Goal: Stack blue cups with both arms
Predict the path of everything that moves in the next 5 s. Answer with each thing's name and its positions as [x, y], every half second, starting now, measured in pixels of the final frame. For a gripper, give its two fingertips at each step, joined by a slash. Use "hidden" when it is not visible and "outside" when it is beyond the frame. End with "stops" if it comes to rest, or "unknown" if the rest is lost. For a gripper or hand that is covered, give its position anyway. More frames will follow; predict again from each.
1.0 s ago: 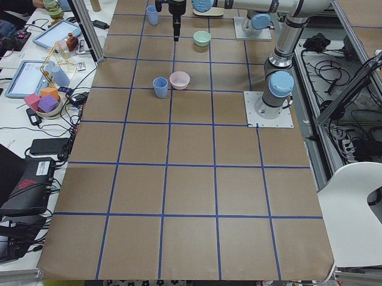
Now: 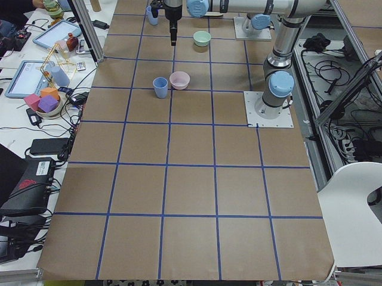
blue cup: [161, 88] [161, 88] [161, 88] [161, 87] [161, 85] [169, 71] [177, 56] [186, 49] [193, 54] stops
blue cup: [153, 15] [153, 15] [153, 15] [153, 15] [153, 15] [153, 15] [153, 15] [153, 15] [153, 14] [155, 10] [162, 13]
right gripper: [173, 46]/[174, 42] [170, 55]/[170, 51] [164, 73]/[165, 69] [161, 81]/[162, 77] [161, 79]/[162, 76] [169, 66]/[169, 63] [178, 51]/[178, 48] [187, 44]/[187, 41] [192, 45]/[192, 42] [186, 35]/[186, 32] [182, 31]/[182, 27]

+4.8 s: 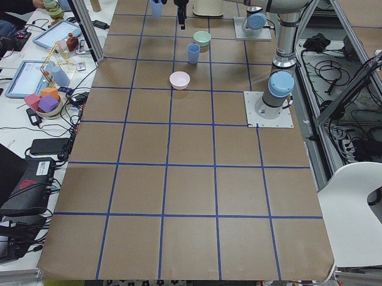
blue cup: [156, 8] [172, 21] [186, 33] [189, 36] [192, 39] [194, 42] [194, 45] stops
right gripper: [183, 29]/[183, 26] [181, 34]/[181, 30] [180, 38]/[180, 35] stops
left gripper: outside outside [186, 28]/[186, 25] [189, 30]/[189, 28] [192, 33]/[192, 31] [194, 36]/[194, 33] [189, 33]/[189, 30] [186, 31]/[187, 27] outside outside outside

